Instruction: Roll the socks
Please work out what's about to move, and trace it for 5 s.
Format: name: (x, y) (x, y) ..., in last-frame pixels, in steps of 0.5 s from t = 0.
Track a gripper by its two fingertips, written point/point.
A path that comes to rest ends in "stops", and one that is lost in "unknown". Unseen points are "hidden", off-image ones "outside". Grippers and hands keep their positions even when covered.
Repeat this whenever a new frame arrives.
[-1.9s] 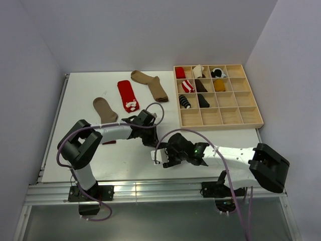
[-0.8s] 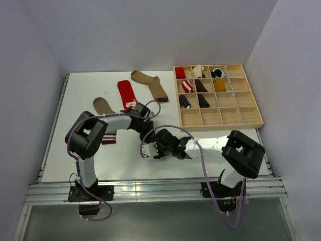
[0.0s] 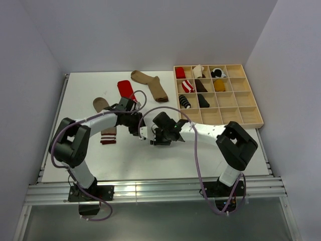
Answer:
dark navy sock: (160, 143) (167, 121) hidden hidden hidden (223, 102) stops
robot's left gripper: (147, 135)/(149, 134) (138, 125)/(140, 123) (136, 126)/(138, 125) (135, 127)/(137, 126) (135, 127)/(137, 126) (136, 128)/(138, 127) (136, 129)/(138, 128) (136, 126)/(138, 125) (134, 126)/(137, 124) (130, 122)/(134, 120) (115, 125)/(117, 123)
robot's right gripper: (161, 142)/(160, 138) (167, 121)/(169, 117) (219, 86)/(223, 83) (232, 93)/(236, 91) (229, 97)/(233, 96) (223, 104)/(227, 102) (221, 104)/(224, 103) (220, 104)/(225, 103) (218, 105)/(226, 103) (218, 100)/(227, 98) (218, 95)/(227, 92)

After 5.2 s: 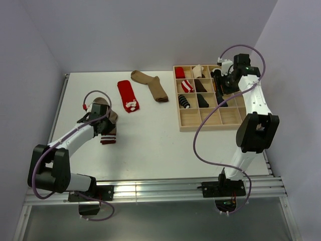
brown sock with striped cuff: (107, 120) (115, 122) (132, 126) (143, 136) stops
robot's left gripper: (111, 129)/(114, 127) (110, 133)/(110, 133) (138, 139)/(139, 138) (146, 150)/(147, 150) (137, 143)/(140, 141) (113, 101)/(117, 98) (113, 106)/(117, 103) (114, 109)/(118, 106) (116, 110)/(119, 108) (117, 114)/(121, 111) (121, 120)/(123, 119)
robot's right gripper: (217, 96)/(226, 93) (213, 102)/(222, 99) (210, 102)/(218, 98) (202, 110)/(210, 105) (186, 123)/(191, 115) (155, 147)/(157, 138) (144, 159)/(145, 151) (140, 161)/(140, 153) (138, 164)/(138, 156) (138, 161)/(138, 159) (149, 157)/(149, 156)

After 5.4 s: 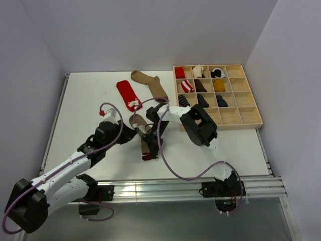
robot's left gripper: (134, 132)/(136, 132) (142, 144)/(146, 144) (147, 149)/(151, 150) (146, 151)/(150, 152) (148, 151)/(151, 152) (153, 151)/(153, 151) (151, 153)/(151, 153) (152, 157)/(152, 157) stops
robot's right gripper: (153, 158)/(153, 158) (154, 156)/(154, 156) (154, 155)/(155, 155) (155, 154)/(155, 154) (155, 154)/(155, 154) (157, 153)/(159, 153) (163, 139)/(165, 136) (163, 157)/(163, 151) (158, 163)/(157, 157) (157, 162)/(156, 157) (155, 160)/(155, 158)

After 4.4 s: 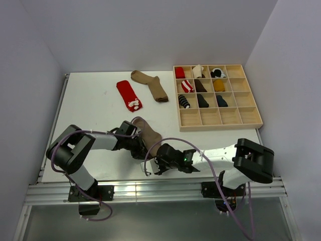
robot's left gripper: (152, 158)/(152, 158) (151, 159)/(152, 159) (141, 150)/(144, 148) (131, 147)/(134, 145) (143, 144)/(148, 144) (152, 149)/(157, 151) (151, 151)/(156, 153) (152, 153)/(154, 154) (152, 154)/(152, 154) (150, 154)/(150, 154) (152, 159)/(152, 159)
robot's right gripper: (158, 163)/(157, 158) (156, 160)/(155, 159) (157, 159)/(157, 158) (157, 156)/(157, 155) (159, 156)/(159, 156) (158, 156)/(158, 155) (158, 156)/(158, 156) (157, 156)/(158, 156) (159, 149)/(160, 147) (166, 145)/(168, 139) (160, 161)/(158, 152)

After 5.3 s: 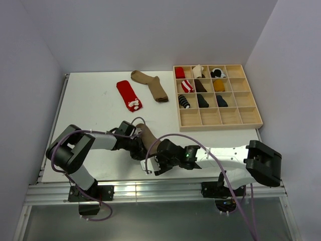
robot's left gripper: (152, 159)/(152, 159) (151, 160)/(151, 159) (151, 160)/(151, 160) (144, 151)/(147, 149) (131, 143)/(133, 141) (140, 147)/(144, 146) (148, 148)/(153, 149) (151, 151)/(156, 152) (152, 152)/(155, 153) (153, 153)/(154, 153) (150, 154)/(151, 153)
robot's right gripper: (158, 166)/(156, 158) (158, 165)/(155, 158) (156, 161)/(156, 159) (155, 157)/(155, 156) (155, 157)/(155, 157) (157, 156)/(157, 156) (157, 156)/(157, 156) (158, 155)/(158, 155) (158, 154)/(158, 154) (158, 152)/(159, 150) (163, 145)/(164, 141)

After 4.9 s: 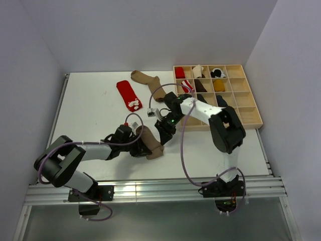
robot's left gripper: (150, 153)/(151, 153) (150, 158)/(150, 157) (150, 159)/(151, 158) (147, 158)/(149, 157) (134, 148)/(138, 145) (129, 142)/(133, 140) (139, 147)/(145, 148) (145, 146)/(151, 148) (145, 147)/(151, 149) (150, 148)/(152, 149) (154, 149)/(154, 149)
robot's right gripper: (161, 145)/(162, 142) (162, 160)/(161, 152) (157, 166)/(154, 158) (153, 161)/(153, 159) (152, 157)/(152, 156) (152, 155)/(152, 155) (152, 155)/(152, 155) (152, 154)/(153, 154) (154, 152)/(154, 152) (155, 152)/(155, 152) (156, 149)/(158, 148)

